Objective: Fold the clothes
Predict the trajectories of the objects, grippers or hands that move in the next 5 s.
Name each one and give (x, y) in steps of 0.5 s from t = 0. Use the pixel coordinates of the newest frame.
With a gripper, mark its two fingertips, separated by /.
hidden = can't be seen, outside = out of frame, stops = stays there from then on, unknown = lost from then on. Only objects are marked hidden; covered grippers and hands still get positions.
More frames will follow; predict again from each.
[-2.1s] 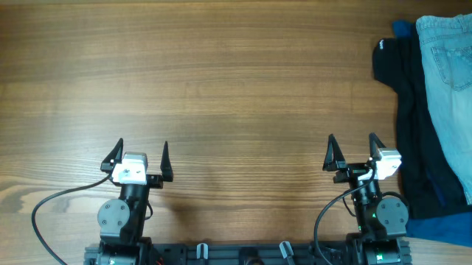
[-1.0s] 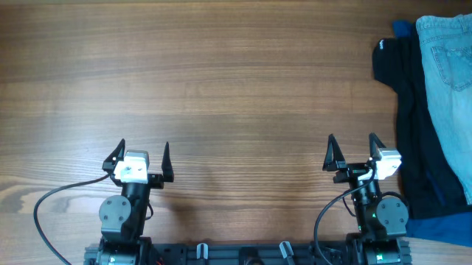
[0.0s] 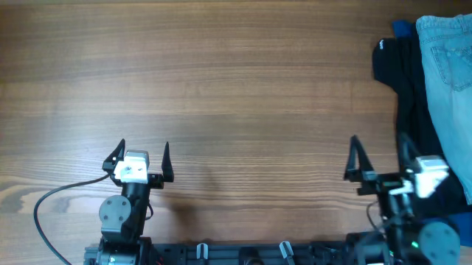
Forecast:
light blue denim shorts: (451, 92) (451, 92) (451, 92) (451, 92) (443, 93) (420, 94) (398, 96) (260, 114) stops
robot's left gripper: (125, 140)/(165, 143) (125, 140)/(165, 143) (125, 140)/(165, 143) (125, 140)/(165, 143) (125, 140)/(165, 143) (125, 140)/(165, 143) (125, 140)/(165, 143) (125, 140)/(165, 143) (125, 140)/(165, 143) (139, 137)/(178, 146) (145, 61)/(183, 69)
robot's right gripper: (354, 136)/(399, 132) (395, 8)/(457, 11) (443, 10)/outside (409, 40)/(441, 41) (416, 43)/(442, 44) (438, 42)/(439, 42) (329, 45)/(330, 45) (164, 116)/(187, 99) (269, 82)/(302, 81) (303, 75)/(336, 80) (309, 74)/(343, 78)

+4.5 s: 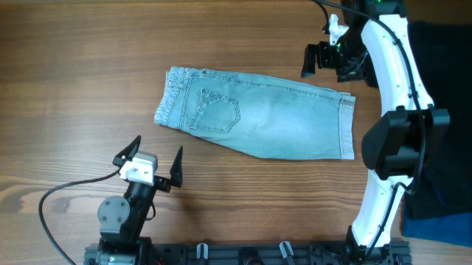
robot's left gripper: (139, 137)/(178, 146) (145, 61)/(183, 69) (163, 63)/(194, 68) (163, 63)/(195, 68) (163, 63)/(195, 68) (163, 60)/(195, 62) (163, 61)/(195, 63) stops
robot's right gripper: (303, 75)/(336, 80) (309, 74)/(343, 78) (341, 88)/(362, 95) (341, 94)/(358, 100) (346, 99)/(347, 100) (333, 98)/(333, 98) (304, 110)/(306, 110) (294, 120)/(295, 120) (352, 92)/(353, 92) (343, 93)/(352, 95) (340, 88)/(351, 89)

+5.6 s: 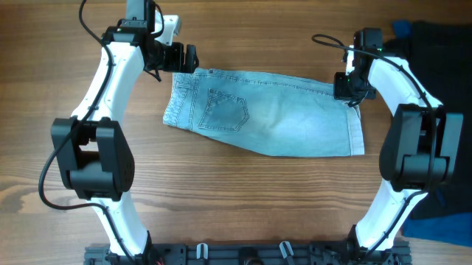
light blue denim shorts: (266, 113) (266, 113) (266, 114) (266, 117) (266, 125) (266, 121) (265, 99) (261, 90) (253, 97) (247, 110) (244, 120)
robot's left gripper: (167, 61)/(198, 63) (177, 70)/(200, 74) (184, 71)/(197, 76) (187, 68)/(188, 68) (185, 97)/(185, 97) (187, 107)/(187, 107) (187, 67)/(187, 67) (177, 40)/(177, 40) (161, 100)/(161, 100) (161, 149)/(161, 149) (142, 169)/(170, 161)
robot's right gripper: (343, 96)/(344, 96) (343, 96)/(345, 96) (342, 96)/(345, 96) (343, 96)/(344, 96) (339, 110)/(339, 110) (336, 105)/(337, 105) (335, 82)/(335, 82) (345, 59)/(346, 59) (339, 122)/(340, 122) (335, 153)/(336, 153) (333, 126)/(346, 130)

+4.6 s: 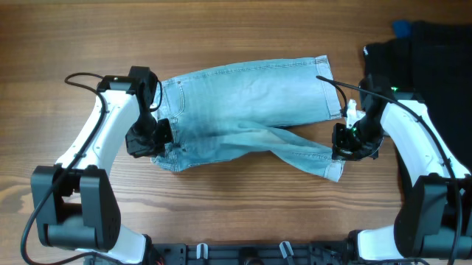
light blue denim shorts: (246, 113) (243, 121) (241, 130) (237, 119) (233, 106) (233, 106) (233, 106) (233, 106) (237, 104) stops
robot's left gripper: (160, 156)/(161, 156) (154, 148)/(162, 146) (157, 128)/(157, 128) (159, 79)/(159, 79) (135, 69)/(140, 67) (139, 99)/(148, 95) (138, 99)/(150, 94) (137, 99)/(150, 94) (137, 99)/(150, 93) (137, 109)/(154, 101) (149, 107)/(149, 107)
robot's right gripper: (335, 157)/(335, 157) (337, 117)/(340, 117) (312, 104)/(312, 104) (313, 82)/(313, 82) (339, 101)/(354, 107) (327, 149)/(334, 160) (322, 152)/(328, 163) (318, 154)/(322, 164) (323, 144)/(323, 144) (344, 122)/(353, 130) (327, 134)/(327, 134)

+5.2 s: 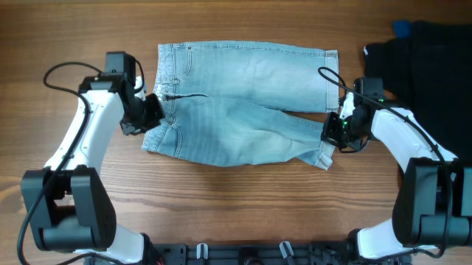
light blue denim shorts: (239, 103) (239, 103) (239, 103) (242, 104) (250, 106) (254, 107) (254, 107) (254, 107) (241, 113) (233, 115) (233, 115)
robot's left gripper: (155, 123)/(159, 122) (143, 130)/(167, 126) (155, 136)/(172, 134) (160, 140)/(170, 139) (145, 147)/(146, 147) (157, 114)/(167, 110) (175, 114)/(183, 110) (179, 120)/(179, 120) (162, 131)/(166, 129) (160, 100)/(161, 100) (165, 102)/(166, 102)
robot's right gripper: (323, 139)/(323, 139) (327, 137)/(328, 138) (326, 129)/(328, 129) (326, 136)/(327, 136) (341, 123)/(342, 123) (342, 86)/(375, 98) (343, 86)/(375, 98) (343, 86)/(376, 98) (343, 86)/(376, 97) (341, 103)/(347, 105) (321, 123)/(321, 123)

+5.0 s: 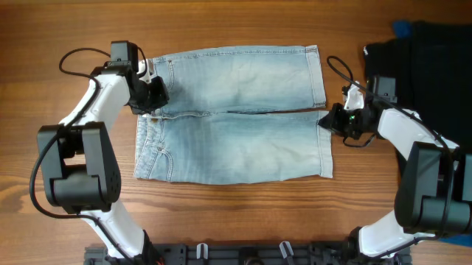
light blue denim shorts: (233, 115) (240, 115) (250, 115) (254, 115) (262, 114) (266, 112) stops
robot's left gripper: (165, 102)/(166, 102) (164, 101)/(164, 101) (185, 92)/(185, 91) (175, 102)/(176, 102) (210, 103)/(210, 103) (255, 122)/(255, 122) (276, 116)/(276, 116) (288, 101)/(288, 101) (290, 116)/(291, 116) (228, 132)/(230, 132) (190, 145)/(190, 145)
robot's right gripper: (321, 123)/(321, 123) (332, 122)/(333, 122) (323, 75)/(324, 75) (335, 92)/(335, 92) (342, 78)/(366, 85) (336, 76)/(371, 87) (336, 76)/(371, 87) (336, 75)/(371, 86) (336, 75)/(371, 86) (336, 75)/(371, 86) (337, 71)/(371, 82)

